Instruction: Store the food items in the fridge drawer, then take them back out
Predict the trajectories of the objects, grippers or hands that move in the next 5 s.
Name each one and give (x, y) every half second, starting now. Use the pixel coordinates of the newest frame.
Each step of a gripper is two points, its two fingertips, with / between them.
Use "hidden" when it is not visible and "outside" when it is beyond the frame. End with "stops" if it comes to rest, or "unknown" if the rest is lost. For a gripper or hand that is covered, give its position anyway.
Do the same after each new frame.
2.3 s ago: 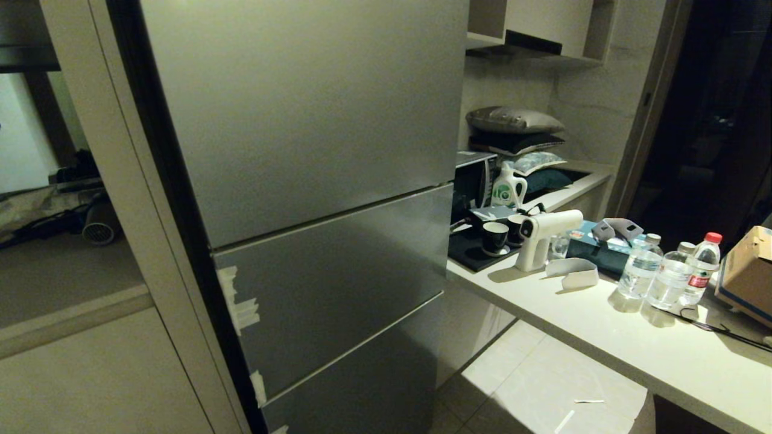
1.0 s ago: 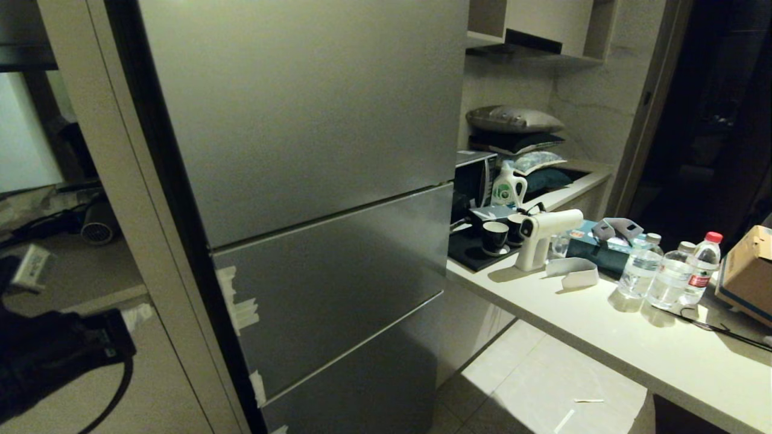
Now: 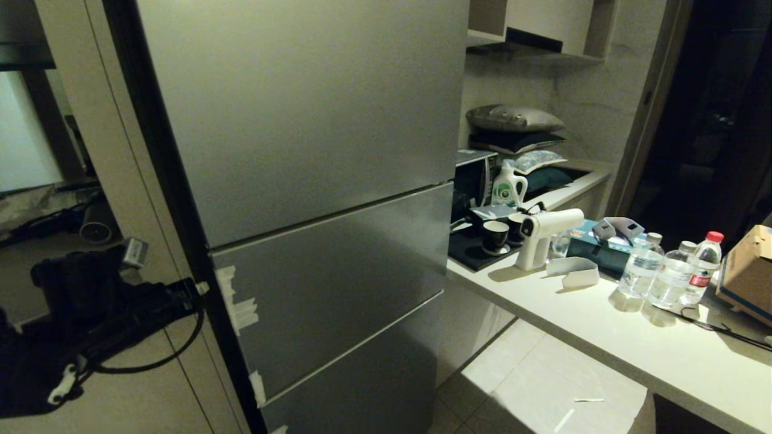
silver fridge door: (344, 277) (344, 277) (344, 277) (346, 281) (348, 286) (358, 297) (384, 309) (458, 320) (517, 316) (554, 304) (566, 291)
robot's left gripper: (200, 293)/(202, 293) (211, 289)/(212, 288) (221, 291)/(223, 290) (231, 298)/(232, 298) (234, 317)/(236, 316) (261, 339)/(262, 339) (309, 352)/(310, 353) (372, 368)/(374, 369) (269, 273)/(271, 274) outside outside

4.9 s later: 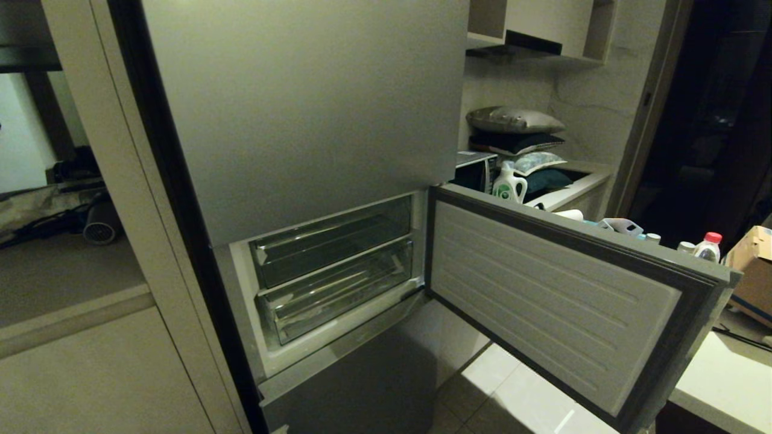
silver fridge door: (563, 295) (567, 288) (567, 287) (598, 294) (691, 325) (760, 361) (770, 363) (765, 353) (766, 339) (767, 327) (768, 315)

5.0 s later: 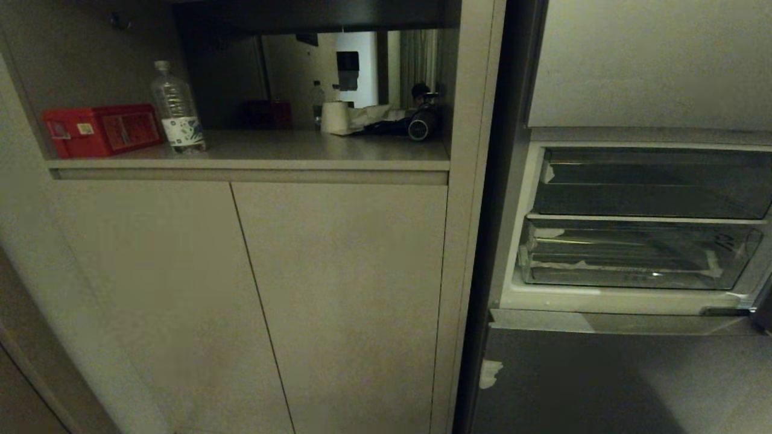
robot's right gripper: outside outside (694, 335)/(720, 323) (564, 258)/(601, 250) (548, 252)/(595, 248) (531, 246)/(579, 243) (533, 244)/(583, 245) (525, 242)/(575, 244) (528, 241)/(580, 244) (535, 241)/(587, 245) (536, 239)/(588, 244)

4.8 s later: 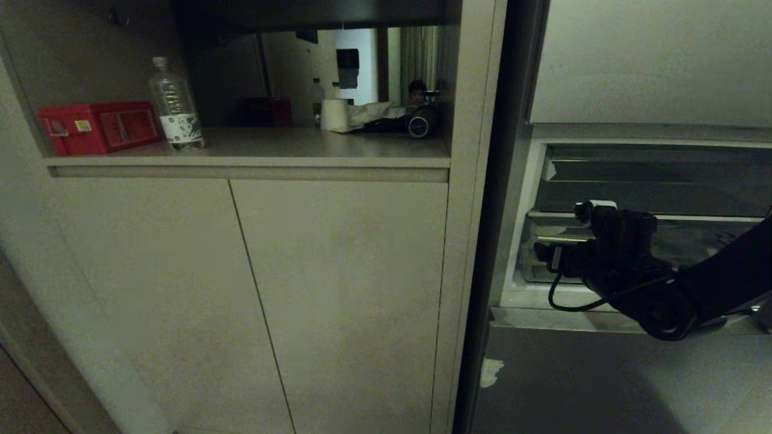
robot's right gripper: (536, 240)/(588, 245) (528, 239)/(580, 242) (520, 244)/(570, 247) (520, 240)/(568, 244) (517, 241)/(564, 245) (518, 242)/(565, 246) (518, 243)/(543, 245) (521, 243)/(522, 243) (526, 250)/(527, 251) (546, 255)/(547, 255) (530, 249)/(559, 251)

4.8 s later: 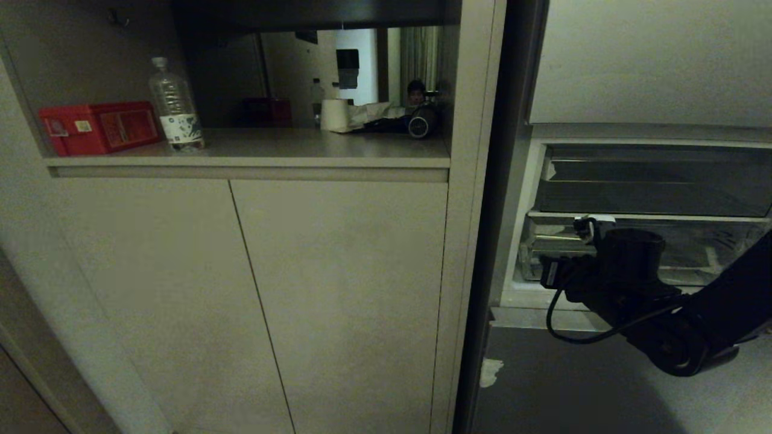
robot's right gripper: (539, 252)/(558, 254) (518, 248)/(554, 250) (517, 249)/(559, 252) (523, 249)/(568, 253) (523, 242)/(570, 246) (520, 243)/(567, 247) (517, 240)/(563, 244) (515, 242)/(560, 246) (514, 244)/(556, 247) (512, 247)/(531, 248) (518, 251)/(519, 251)

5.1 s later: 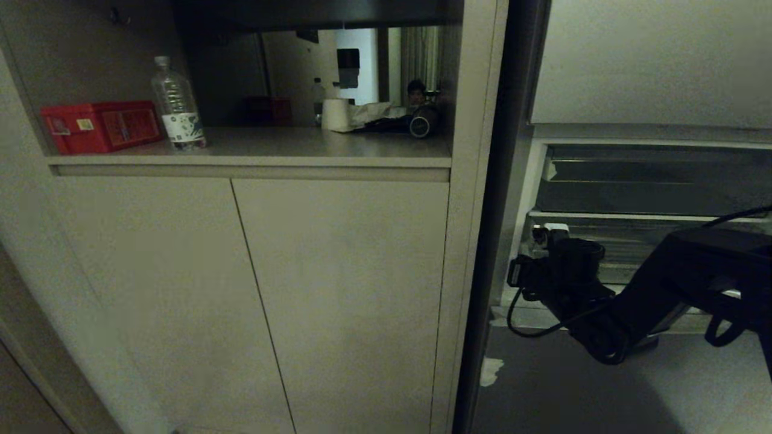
robot's right gripper: (518, 252)/(519, 252) (530, 256)/(531, 256) (538, 255)/(555, 256) (530, 278)/(566, 278) (522, 267)/(563, 267) (517, 256)/(561, 255) (513, 255)/(557, 254) (514, 247)/(558, 245) (515, 255)/(559, 253) (513, 243)/(558, 242) (510, 237)/(554, 235)

